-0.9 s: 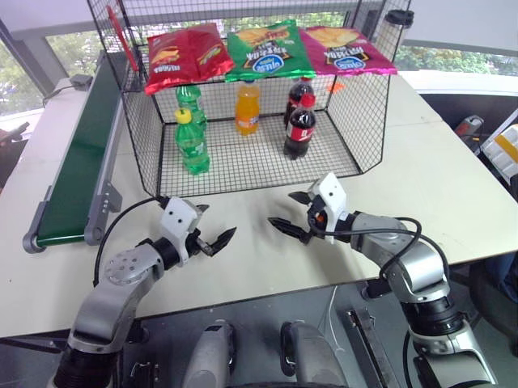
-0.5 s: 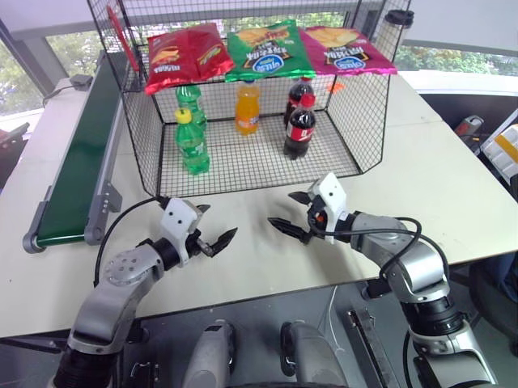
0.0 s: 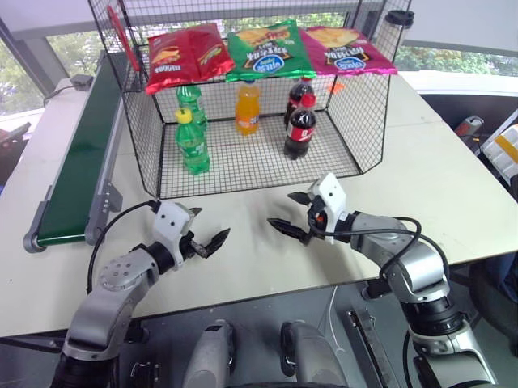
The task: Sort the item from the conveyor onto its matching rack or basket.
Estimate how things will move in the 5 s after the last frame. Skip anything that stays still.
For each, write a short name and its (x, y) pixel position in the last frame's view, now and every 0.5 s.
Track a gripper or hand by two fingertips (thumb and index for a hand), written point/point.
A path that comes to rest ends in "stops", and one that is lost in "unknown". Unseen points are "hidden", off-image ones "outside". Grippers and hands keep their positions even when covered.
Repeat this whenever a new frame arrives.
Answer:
orange soda bottle with blue cap: hidden hidden (76, 51) (87, 60) (86, 79) (74, 104) (61, 129) (43, 167) (40, 180) (92, 155) (156, 168)
left gripper: (202, 209)/(231, 228) (172, 182)/(206, 197) (105, 183)/(142, 188) (57, 195)/(97, 193) (42, 201)/(82, 195) (32, 202)/(74, 195) (22, 202)/(66, 195) (35, 199)/(81, 194) (48, 194)/(90, 189) (105, 172)/(141, 177) (166, 182)/(192, 196)
right gripper: (287, 195)/(266, 219) (276, 188)/(258, 218) (265, 182)/(247, 216) (257, 181)/(241, 216) stops
human hand: outside outside (71, 30)/(81, 40) (66, 30)/(80, 42) (11, 65)/(23, 74) outside outside outside outside outside outside

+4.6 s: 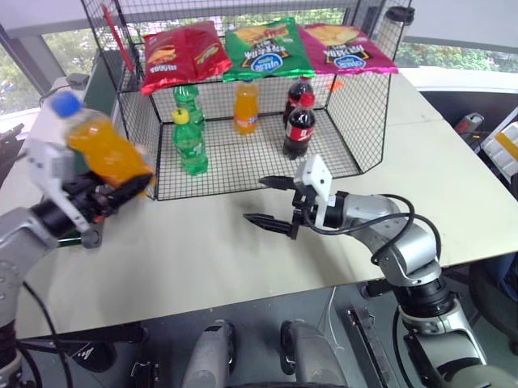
orange soda bottle with blue cap: (105, 148) (168, 174) (232, 199) (250, 207) (252, 205) (254, 203) (254, 186) (253, 159) (253, 143) stops
left gripper: (118, 167)/(154, 174) (177, 185)/(202, 202) (237, 204)/(249, 230) (254, 210)/(264, 237) (256, 208)/(267, 236) (253, 201)/(265, 233) (235, 193)/(252, 222) (214, 183)/(239, 206) (201, 178)/(231, 196) (203, 176)/(233, 195) (203, 187)/(234, 204)
right gripper: (258, 180)/(243, 215) (259, 181)/(244, 217) (259, 182)/(244, 219) (253, 181)/(239, 214) (250, 182)/(238, 209) (251, 181)/(239, 207) (254, 166)/(239, 187) (258, 142)/(238, 156) (261, 125)/(237, 135) (265, 112)/(234, 124) (282, 146)/(253, 166)

